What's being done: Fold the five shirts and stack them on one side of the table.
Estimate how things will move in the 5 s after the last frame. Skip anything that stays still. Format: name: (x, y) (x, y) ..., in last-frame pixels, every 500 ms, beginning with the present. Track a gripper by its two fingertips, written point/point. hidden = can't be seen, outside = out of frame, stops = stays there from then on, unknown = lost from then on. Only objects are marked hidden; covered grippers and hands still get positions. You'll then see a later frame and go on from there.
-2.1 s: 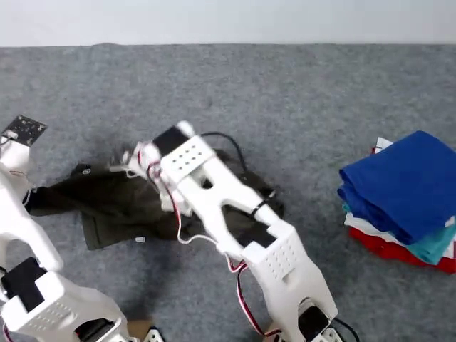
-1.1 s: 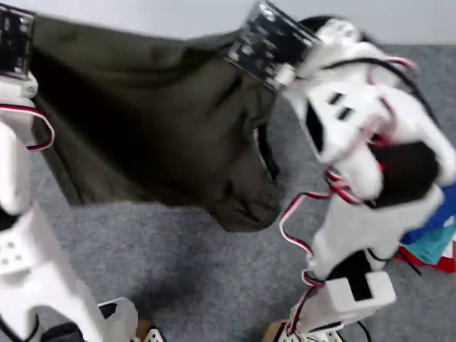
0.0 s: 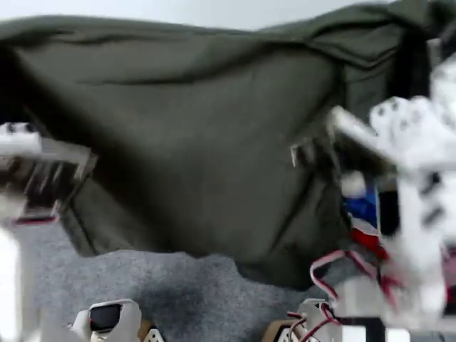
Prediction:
dark olive green T-shirt: (212, 139) (208, 175) (207, 164) (213, 173) (215, 176) (216, 178) stops
left gripper: (4, 51)/(0, 54) (114, 108)/(109, 106) (125, 87)/(120, 85) (121, 112)/(116, 109) (119, 119)/(114, 117) (118, 124)/(113, 122) (118, 124)/(113, 122) (118, 124)/(113, 122) (118, 124)/(113, 122) (118, 124)/(113, 122) (122, 125)/(118, 123)
right gripper: (415, 19)/(433, 16) (301, 83)/(307, 79) (290, 46)/(296, 43) (270, 73)/(278, 70) (270, 81)/(285, 74) (270, 88)/(291, 80) (272, 96)/(293, 86) (274, 103)/(295, 92) (267, 113)/(285, 103) (247, 128)/(260, 119) (263, 123)/(274, 116)

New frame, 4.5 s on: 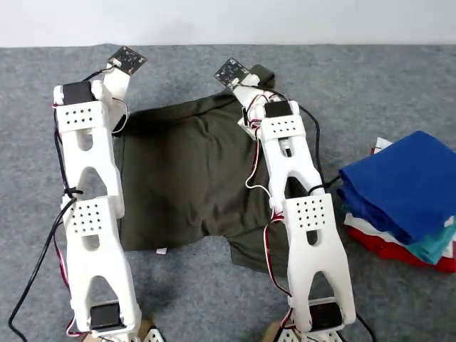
dark olive green T-shirt: (216, 178) (217, 179) (218, 181) (219, 183) (219, 189) (219, 194) (220, 193) (219, 183) (213, 138) (215, 93) (209, 167)
left gripper: (118, 124)/(113, 122) (122, 125)/(118, 123) (127, 127)/(123, 124) (130, 132)/(126, 129) (126, 156)/(123, 152) (123, 175)/(120, 170) (123, 174)/(120, 170) (120, 153)/(116, 149) (97, 66)/(91, 65) (39, 10)/(30, 10) (35, 51)/(25, 51)
right gripper: (247, 128)/(260, 119) (263, 123)/(274, 116) (279, 119)/(287, 113) (288, 114)/(296, 109) (270, 113)/(285, 104) (255, 116)/(275, 103) (252, 127)/(266, 118) (271, 98)/(277, 93) (329, 45)/(337, 40) (417, 25)/(430, 24) (426, 108)/(433, 106)

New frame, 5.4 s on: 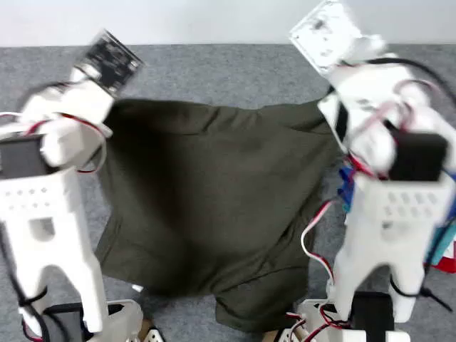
left gripper: (116, 118)/(110, 114) (110, 116)/(105, 113) (84, 110)/(55, 101) (94, 132)/(66, 114) (146, 134)/(116, 126) (149, 142)/(123, 126) (144, 139)/(123, 125) (145, 139)/(119, 130) (145, 148)/(118, 138) (138, 144)/(130, 140) (126, 146)/(120, 143)
right gripper: (335, 102)/(343, 96) (311, 81)/(318, 78) (306, 61)/(312, 58) (299, 98)/(306, 93) (293, 120)/(299, 116) (293, 120)/(299, 116) (293, 120)/(299, 116) (289, 113)/(296, 109) (287, 110)/(294, 106) (287, 110)/(294, 106) (279, 117)/(286, 113)

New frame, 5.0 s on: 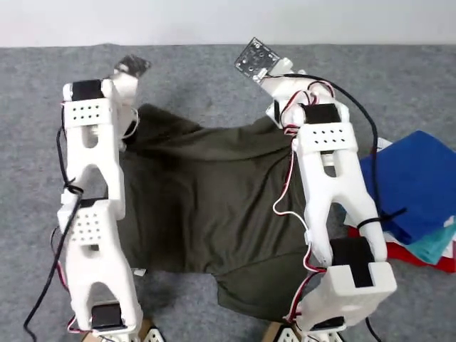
dark olive green T-shirt: (209, 206) (210, 209) (210, 212) (209, 205) (201, 173) (194, 143) (190, 129) (174, 116) (166, 111) (231, 155) (292, 197)
left gripper: (126, 146)/(120, 143) (129, 142)/(113, 135) (133, 140)/(108, 131) (134, 135)/(112, 129) (116, 85)/(103, 81) (97, 52)/(90, 50) (83, 52)/(75, 50) (47, 33)/(38, 32) (23, 40)/(11, 39) (25, 81)/(4, 77) (69, 131)/(33, 115)
right gripper: (279, 117)/(286, 113) (275, 119)/(281, 115) (270, 120)/(277, 116) (271, 115)/(277, 111) (277, 87)/(284, 82) (289, 56)/(296, 52) (302, 34)/(310, 30) (315, 24)/(324, 19) (327, 20)/(338, 13) (332, 23)/(344, 16) (332, 35)/(342, 28)

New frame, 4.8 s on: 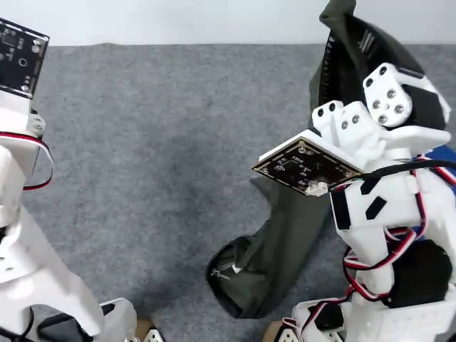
dark olive green T-shirt: (294, 196) (291, 199) (253, 186) (216, 172) (202, 167) (221, 174) (223, 174) (225, 173) (220, 157) (204, 116) (194, 88)
left gripper: (28, 108)/(0, 100) (129, 165)/(82, 137) (81, 178)/(50, 157) (33, 190)/(19, 177) (37, 181)/(24, 172) (106, 147)/(77, 137) (130, 147)/(111, 139) (154, 146)/(145, 142) (157, 106)/(151, 103) (108, 44)/(101, 42) (51, 27)/(42, 27)
right gripper: (334, 25)/(346, 18) (328, 49)/(338, 44) (288, 34)/(297, 29) (249, 18)/(257, 14) (252, 30)/(259, 26) (309, 73)/(315, 69) (316, 73)/(323, 69) (323, 74)/(330, 70) (331, 64)/(339, 61) (348, 30)/(358, 27) (370, 5)/(384, 3)

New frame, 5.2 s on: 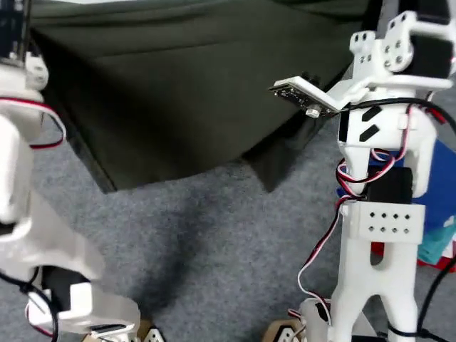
dark olive green T-shirt: (192, 82) (196, 118) (196, 151) (196, 185) (196, 158) (196, 135) (200, 162) (202, 181) (200, 186) stops
left gripper: (32, 31)/(23, 31) (2, 46)/(0, 48) (45, 76)/(41, 75) (88, 105)/(81, 103) (95, 76)/(89, 73) (99, 55)/(93, 53) (103, 115)/(98, 112) (104, 161)/(100, 157) (97, 184)/(93, 179) (83, 177)/(61, 160) (99, 169)/(81, 155)
right gripper: (379, 0)/(395, 0) (414, 3)/(429, 1) (364, 46)/(375, 42) (313, 88)/(322, 83) (302, 57)/(310, 53) (293, 36)/(301, 31) (291, 97)/(298, 93) (289, 152)/(295, 149) (290, 186)/(298, 182) (294, 183)/(321, 170) (269, 150)/(297, 138)

